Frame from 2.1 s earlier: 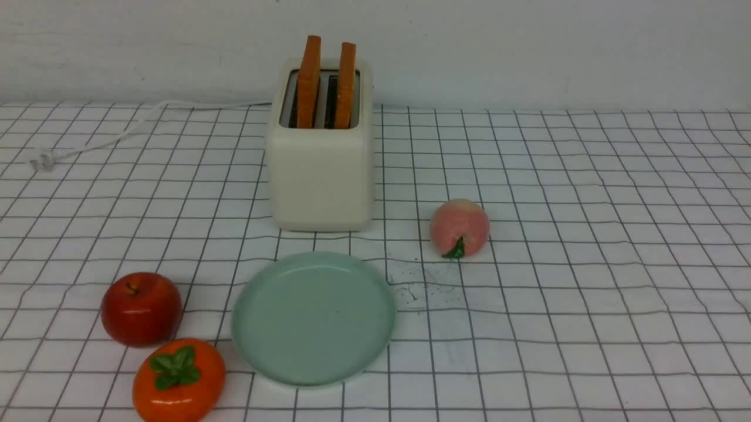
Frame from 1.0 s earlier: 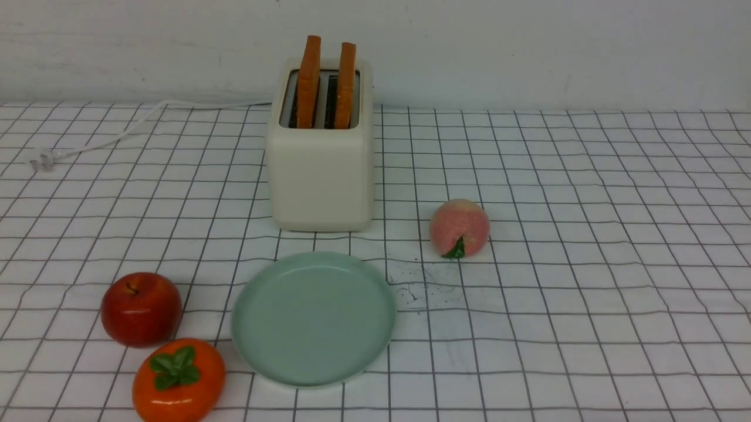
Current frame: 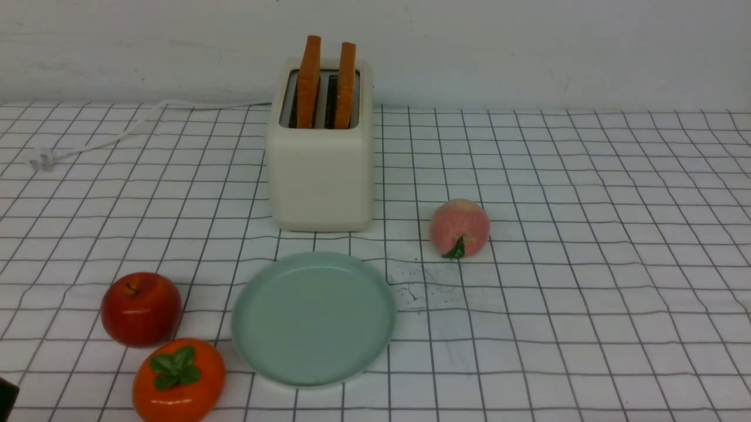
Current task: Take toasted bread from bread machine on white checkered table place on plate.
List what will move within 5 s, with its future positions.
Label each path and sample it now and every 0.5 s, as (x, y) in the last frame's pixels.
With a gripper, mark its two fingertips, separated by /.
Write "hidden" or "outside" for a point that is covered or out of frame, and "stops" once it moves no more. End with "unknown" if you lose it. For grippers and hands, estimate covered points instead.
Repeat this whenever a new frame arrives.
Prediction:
slice of toasted bread: (307, 91) (307, 91) (307, 91) (307, 91) (307, 91) (306, 82) (316, 124) (349, 267) (354, 298) (326, 291) (319, 314)
robot's left gripper: outside/(1, 393) outside (48, 159)/(48, 159) (270, 110)/(271, 109) (296, 75)/(338, 73) (309, 69)/(322, 69) outside (335, 214)/(345, 212) (346, 257)/(355, 255) (320, 265)/(328, 263) (291, 274)/(333, 270)

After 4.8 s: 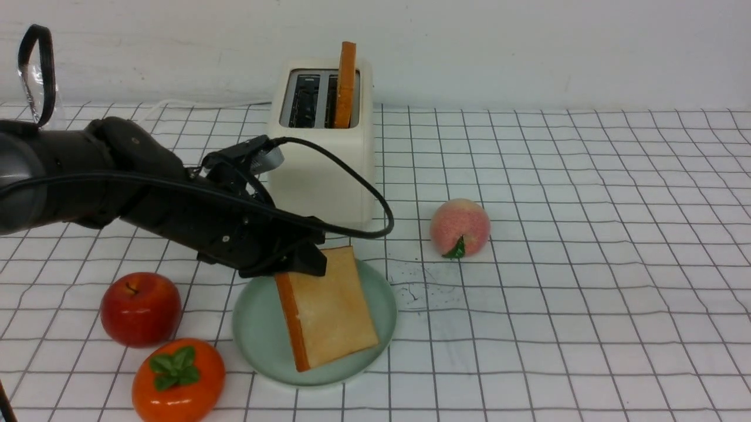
slice of toasted bread: (326, 307) (307, 324) stops
slice of toasted bread: (345, 95) (345, 95) (345, 95) (346, 95) (348, 95) (349, 95) (349, 94) (349, 93) (349, 88) (356, 72) (354, 173)
robot's left gripper: (308, 271)/(323, 268) (260, 219)/(314, 224) (177, 148)/(178, 148) (39, 264)/(39, 264) (23, 279)/(23, 279) (30, 291)/(30, 291) (31, 293)/(31, 293) (32, 293)/(32, 293) (34, 293)/(34, 293) (34, 293)/(34, 293) (41, 329)/(41, 329)
robot's right gripper: outside outside (612, 219)/(616, 217) (333, 118)/(357, 115) (323, 73)/(366, 73) (332, 96)/(373, 98) (330, 77)/(369, 76) (340, 87)/(367, 85) (352, 84)/(362, 84) (343, 37)/(354, 37) (387, 111)/(398, 109)

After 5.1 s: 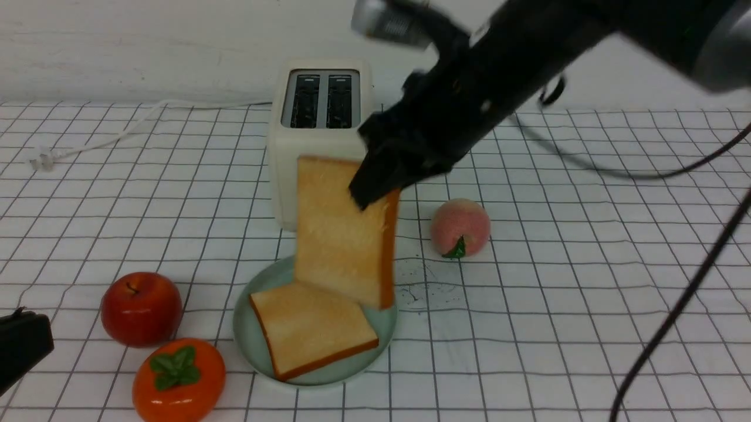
slice of toasted bread: (346, 231) (298, 297) (320, 320) stops
robot's left gripper: (41, 329)/(41, 329) (43, 337)/(43, 337) (46, 346)/(46, 346) outside outside outside outside outside outside outside outside
robot's right gripper: (361, 186)/(371, 185) (314, 268)/(324, 270) (444, 199)/(471, 195) outside outside outside outside outside stops

